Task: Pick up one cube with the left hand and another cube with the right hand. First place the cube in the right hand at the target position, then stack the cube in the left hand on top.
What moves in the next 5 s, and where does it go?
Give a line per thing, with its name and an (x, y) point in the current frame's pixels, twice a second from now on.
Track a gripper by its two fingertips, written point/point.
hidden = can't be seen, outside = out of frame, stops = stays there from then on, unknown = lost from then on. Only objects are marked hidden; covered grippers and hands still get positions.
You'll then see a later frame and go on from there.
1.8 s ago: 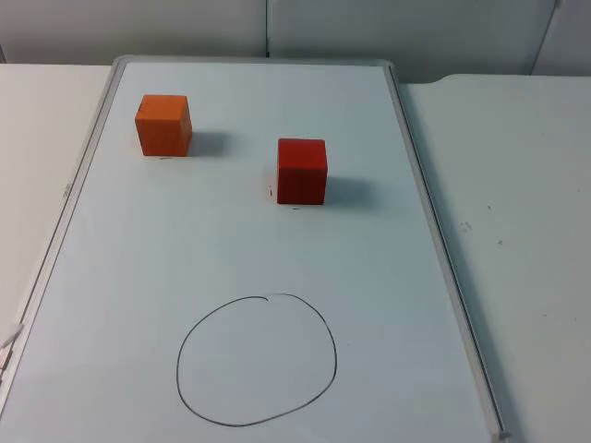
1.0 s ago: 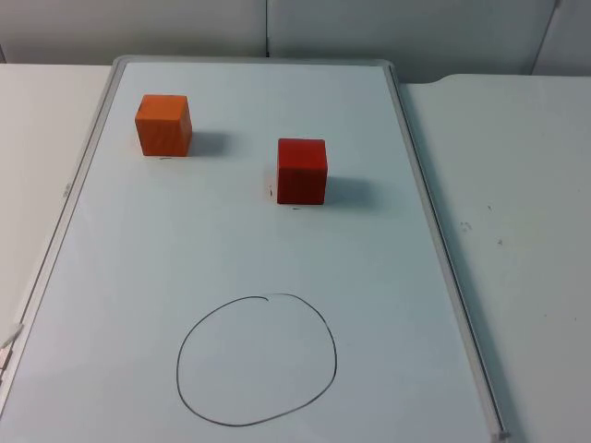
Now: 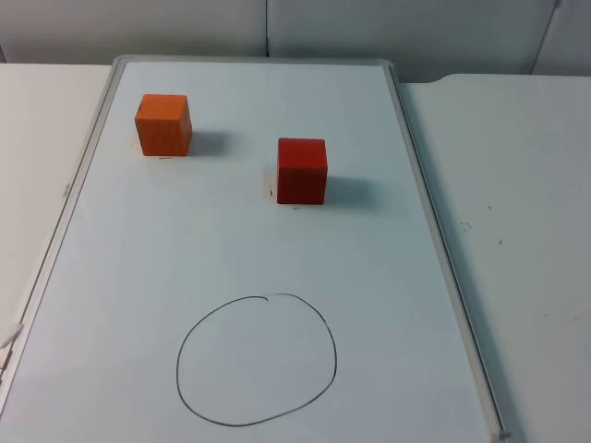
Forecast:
robot's left gripper: outside outside (117, 73)/(189, 72) (145, 112)/(213, 116) (146, 122)/(212, 128) (155, 119)/(200, 124) (148, 34)/(188, 37) outside stops

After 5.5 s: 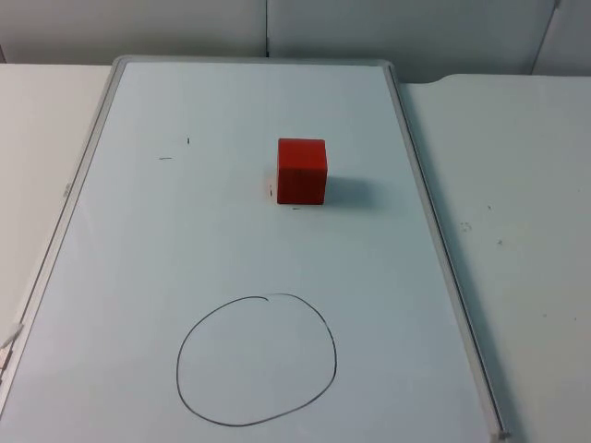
red cube: (302, 171) (302, 171) (302, 171) (302, 171) (304, 156) (306, 138) (307, 120) hidden hidden (543, 142) (505, 272)
robot's right gripper: outside outside (265, 88)/(353, 86) (255, 156)/(335, 159) (258, 149)/(335, 154) (260, 170)/(330, 174) (277, 98)/(321, 97) outside outside (516, 223)/(553, 162) (469, 292)/(506, 230)

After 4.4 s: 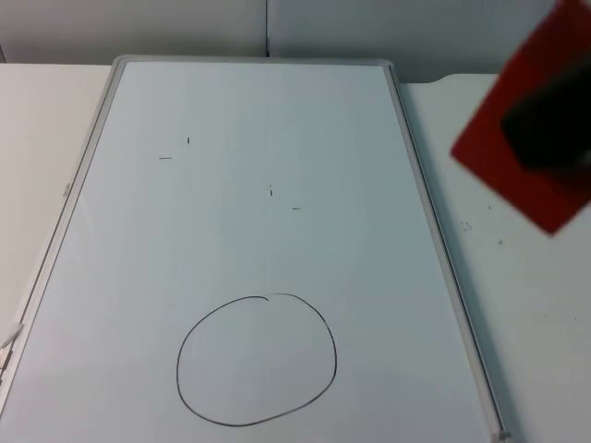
red cube: (550, 116) (513, 246) (379, 303) (306, 323) (291, 329) (282, 335) (279, 340) (275, 345) stops
robot's right gripper: (530, 151)/(568, 93) (489, 282)/(526, 220) (334, 347)/(375, 292) (246, 373)/(289, 325) (257, 344)/(300, 312) (244, 359)/(286, 327) (237, 362)/(279, 330) (237, 362)/(279, 330) (217, 364)/(291, 309) (214, 86)/(319, 39) outside

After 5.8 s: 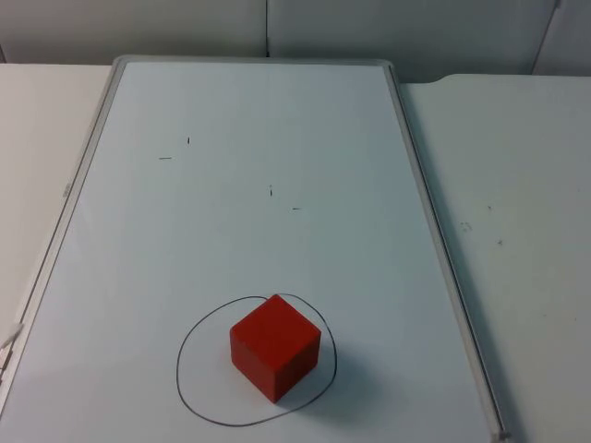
orange cube: hidden hidden (246, 242) (262, 263) (273, 280) (270, 283) (276, 301) (279, 313) stops
robot's left gripper: outside outside/(42, 56) (187, 141)/(238, 167) (276, 227)/(323, 257) (275, 263)/(320, 292) (267, 269)/(312, 299) (285, 258)/(332, 289) (281, 288)/(327, 319) (278, 293)/(323, 324) (267, 282)/(340, 332) (300, 78)/(412, 132)

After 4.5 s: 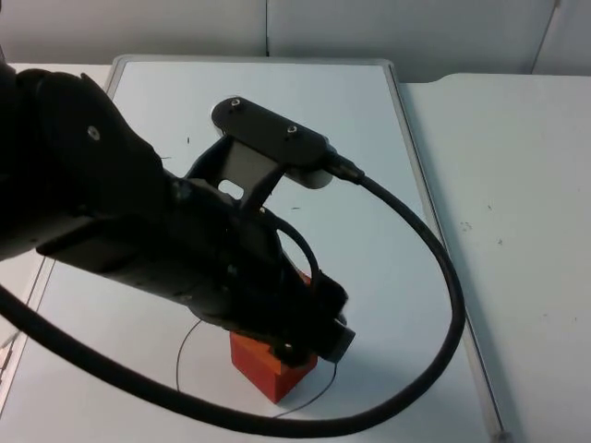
robot's left gripper: (267, 282)/(340, 332) (300, 78)/(412, 132) outside outside outside stops

